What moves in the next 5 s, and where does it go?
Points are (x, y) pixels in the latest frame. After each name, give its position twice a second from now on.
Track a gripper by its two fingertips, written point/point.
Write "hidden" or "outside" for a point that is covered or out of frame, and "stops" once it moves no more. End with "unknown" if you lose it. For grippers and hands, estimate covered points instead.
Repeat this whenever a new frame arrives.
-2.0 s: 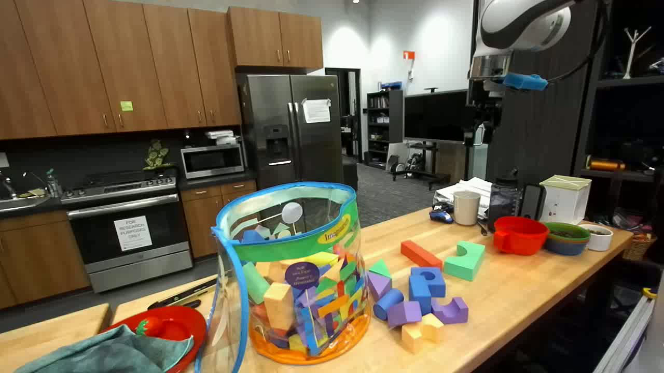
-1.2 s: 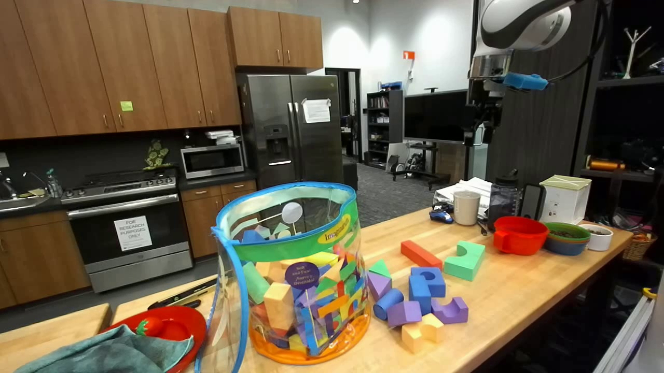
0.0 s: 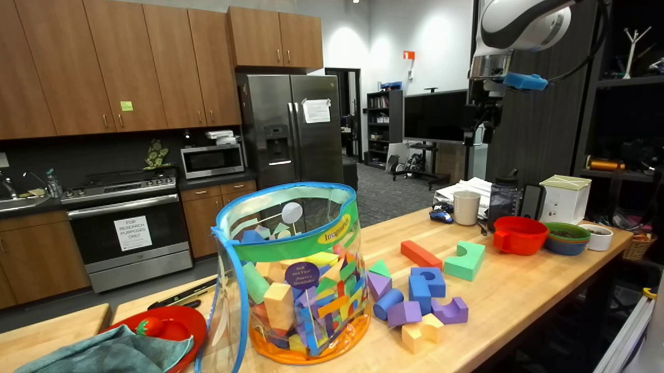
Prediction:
gripper: (485, 144)/(468, 147) (485, 144)/(468, 147) (484, 143)/(468, 146) (444, 105)/(430, 107) (375, 102)/(365, 99) (336, 144)/(329, 138) (333, 157)/(329, 153) (332, 151)/(330, 151) (310, 142)/(310, 142) (291, 171)/(294, 169) (313, 207)/(323, 205)

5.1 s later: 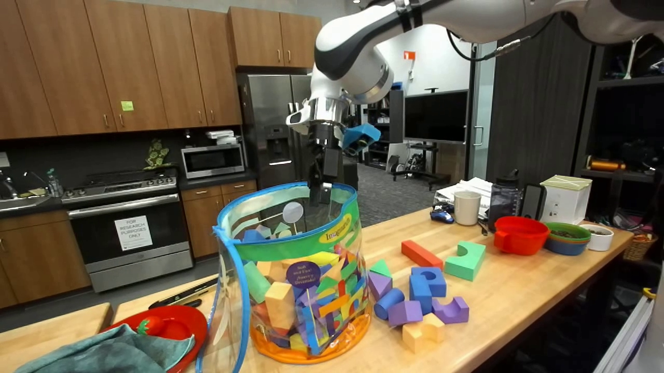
gripper: (314, 207)/(324, 205) (317, 204)/(328, 205) (300, 201)/(311, 203) (267, 223)/(277, 227) (253, 227)/(262, 232) (258, 224)/(264, 233) (271, 218)/(279, 229) (272, 219)/(281, 229) (272, 223)/(281, 234) (266, 232)/(275, 244) (263, 241)/(271, 255)

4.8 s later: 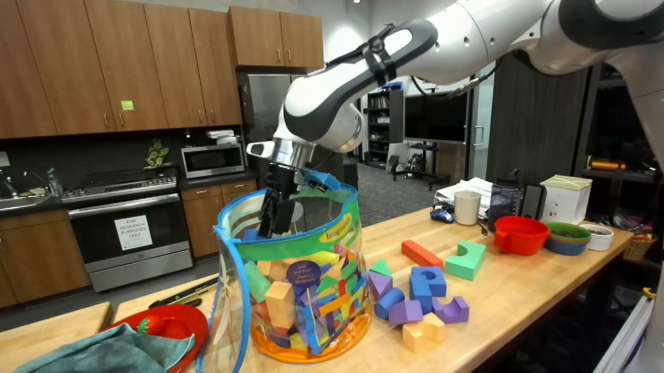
gripper: (263, 237)/(271, 251) (263, 245)/(272, 259) (260, 239)/(270, 258) (261, 234)/(274, 255) (272, 245)/(286, 264) (266, 246)/(277, 265) (259, 245)/(269, 265) (260, 246)/(270, 267) (262, 248)/(271, 268) (264, 251)/(270, 263) (265, 249)/(270, 260)

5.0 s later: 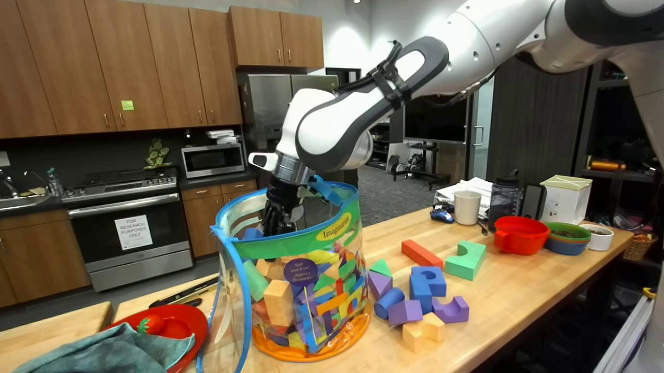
light orange foam block: (273, 267) (272, 245) (272, 223) (272, 201) (280, 181) (299, 207) (310, 221) stops
gripper: (265, 249)/(270, 260) (266, 226)/(270, 235) (268, 199)/(271, 208) (270, 183)/(272, 191) (277, 165)/(280, 173) (291, 149)/(294, 155) (300, 125)/(303, 131) (299, 130)/(303, 137) (297, 132)/(302, 142) (292, 143)/(298, 152) (288, 161)/(294, 168)

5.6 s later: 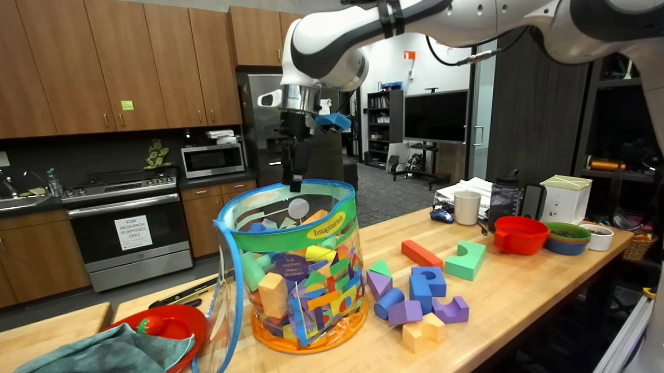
gripper: (287, 186)/(295, 193) (284, 204)/(294, 212) (283, 216)/(292, 225) (286, 218)/(298, 228) (287, 219)/(303, 234) (280, 205)/(298, 224) (283, 209)/(301, 227) (283, 209)/(301, 227) (293, 219)/(313, 237) (298, 228)/(316, 244) (301, 229)/(309, 237)

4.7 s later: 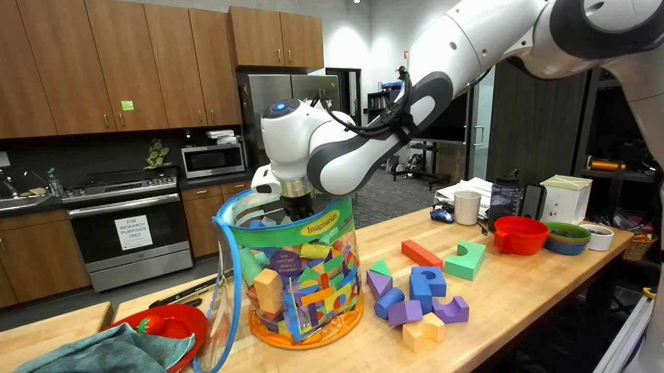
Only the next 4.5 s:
gripper: (300, 229)/(313, 240) (301, 229)/(308, 236) (301, 224)/(305, 228) (296, 202)/(298, 203) (294, 186)/(294, 186) (293, 191)/(295, 194) (290, 189)/(297, 195) (283, 196)/(297, 211) (278, 214)/(296, 231) (285, 210)/(302, 227)

